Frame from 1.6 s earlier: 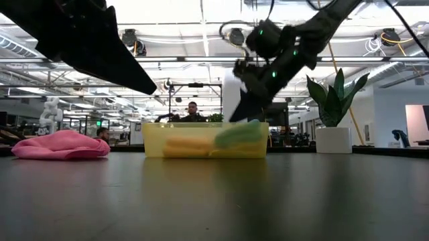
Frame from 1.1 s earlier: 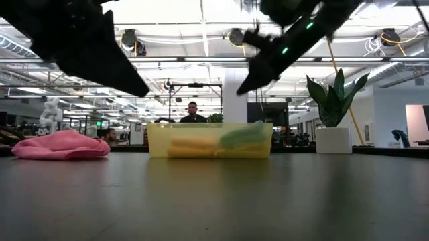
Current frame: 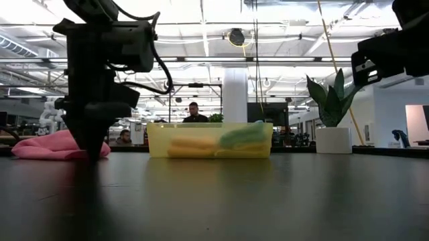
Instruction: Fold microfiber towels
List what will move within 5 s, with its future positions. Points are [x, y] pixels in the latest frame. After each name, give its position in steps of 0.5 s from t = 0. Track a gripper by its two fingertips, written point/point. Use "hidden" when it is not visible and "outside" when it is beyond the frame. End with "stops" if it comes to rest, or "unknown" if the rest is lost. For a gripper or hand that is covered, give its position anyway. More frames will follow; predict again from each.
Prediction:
pink microfiber towel: [62, 146] [97, 137] [132, 128] [168, 119] [225, 94] [253, 107] [252, 107] [263, 37] [253, 62] [238, 111] [227, 144]
left gripper: [92, 161]/[96, 156] [116, 114]/[118, 109] [139, 67]/[141, 62] [162, 19]/[164, 15] outside outside outside outside outside outside [144, 91]/[147, 87]
right gripper: [359, 46]/[365, 54] [359, 56]/[366, 62] [359, 66]/[366, 71] [359, 76]/[366, 79] [307, 102]/[312, 106] [342, 104]/[365, 117] [349, 124]/[369, 135] outside outside outside [317, 109]/[322, 113]

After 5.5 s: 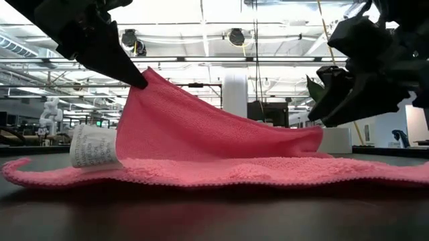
pink microfiber towel: [214, 149] [214, 149] [233, 135] [243, 135] [246, 137] [249, 137] [248, 139] [254, 142] [258, 145] [257, 154] [255, 159]
left gripper: [143, 87]/[146, 84] [143, 87]/[146, 84] [148, 75]/[150, 72] [150, 85]/[153, 82] [141, 89]/[144, 86] [130, 90]/[133, 86] [133, 104]/[136, 100] [130, 109]/[133, 105] [124, 110]/[128, 105] [118, 100]/[122, 95] [129, 103]/[134, 100]
right gripper: [310, 118]/[325, 125] [308, 125]/[313, 136] [313, 98]/[316, 103] [314, 96]/[318, 99] [344, 107]/[347, 111] [375, 113]/[379, 118] [363, 98]/[367, 102] [387, 110]/[391, 115] [416, 128]/[421, 134] outside [402, 112]/[409, 118]

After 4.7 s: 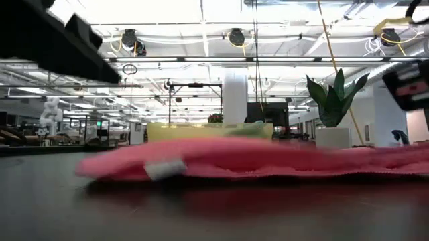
pink microfiber towel: [255, 159] [255, 159] [261, 154] [260, 155] [242, 157] [226, 157] [222, 161] [224, 161] [240, 161] [260, 160] [263, 163]
left gripper: [115, 82]/[120, 78] [140, 122]/[145, 119] [146, 108]/[150, 105] [134, 116]/[138, 112] [99, 127]/[104, 123] [86, 112]/[92, 108] [96, 121]/[102, 118] [105, 142]/[115, 139] [130, 140]/[141, 134] [161, 117]/[166, 110] [157, 120]/[162, 116]
right gripper: outside [402, 112]/[409, 118] outside outside outside outside [317, 147]/[329, 151] [319, 154]/[328, 158] [329, 145]/[335, 148] [343, 131]/[347, 135] [346, 136]/[351, 140]

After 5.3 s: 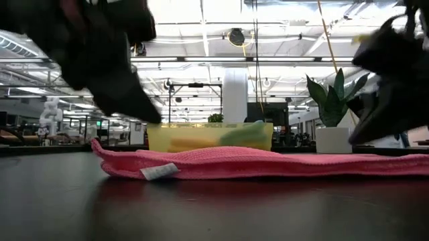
pink microfiber towel: [265, 164] [282, 165] [291, 165] [305, 171] [308, 175] [283, 169] [284, 173] [271, 170] [283, 130] [286, 134] [319, 132]
left gripper: [155, 123]/[160, 119] [181, 148]/[184, 146] [190, 133]/[194, 129] [200, 123]/[205, 118] [200, 153]/[208, 150] [188, 119]/[192, 112] [205, 119]/[212, 116] [236, 123]/[257, 111] [269, 161]/[249, 115] [256, 134]/[249, 109] outside
right gripper: [349, 139]/[353, 143] outside [395, 158]/[406, 163] outside [421, 167]/[428, 184] [398, 84]/[428, 87] [357, 165]/[428, 194] [359, 170]/[377, 182] [344, 69]/[350, 79] [318, 79]/[324, 88] outside

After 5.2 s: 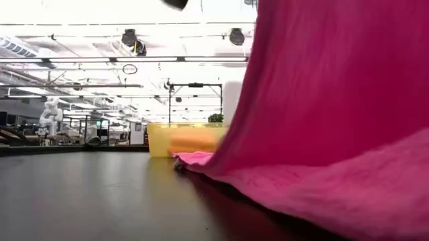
pink microfiber towel: [332, 131] [339, 165] [339, 166] [339, 159] [335, 155] [323, 156] [332, 145] [342, 131] [335, 137] [321, 140] [326, 137]
left gripper: outside outside [428, 107]/[402, 97] [418, 96]/[363, 103] [403, 97]/[335, 110] [385, 114]/[338, 118] [385, 68]/[336, 80] [347, 41]/[322, 44] [246, 80]/[240, 78] [237, 106]/[232, 105] [251, 104]/[246, 103]
right gripper: outside outside outside outside [409, 79]/[418, 88] [379, 98]/[389, 110] [379, 104]/[389, 114] outside [353, 58]/[359, 66] [336, 80]/[342, 87] [356, 64]/[363, 72]

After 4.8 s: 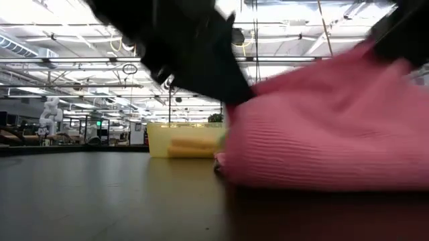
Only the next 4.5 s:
pink microfiber towel: [331, 134] [319, 141] [304, 152] [303, 154] [301, 155] [301, 156] [324, 158] [347, 159] [351, 160] [346, 160]
left gripper: [250, 98]/[245, 98] [253, 113]/[248, 110] [231, 129]/[226, 127] [230, 128]/[223, 128] [232, 93]/[222, 95] [237, 149]/[220, 147] [238, 153]/[225, 152] [239, 157]/[230, 156] [245, 133]/[241, 134] [252, 138]/[247, 140]
right gripper: [370, 48]/[378, 57] [334, 88]/[340, 94] [302, 120]/[306, 126] [284, 124]/[290, 129] [280, 116]/[290, 121] [344, 140]/[375, 141] [354, 133]/[384, 135] [363, 125]/[394, 128] [289, 107]/[298, 113] [286, 139]/[304, 145]

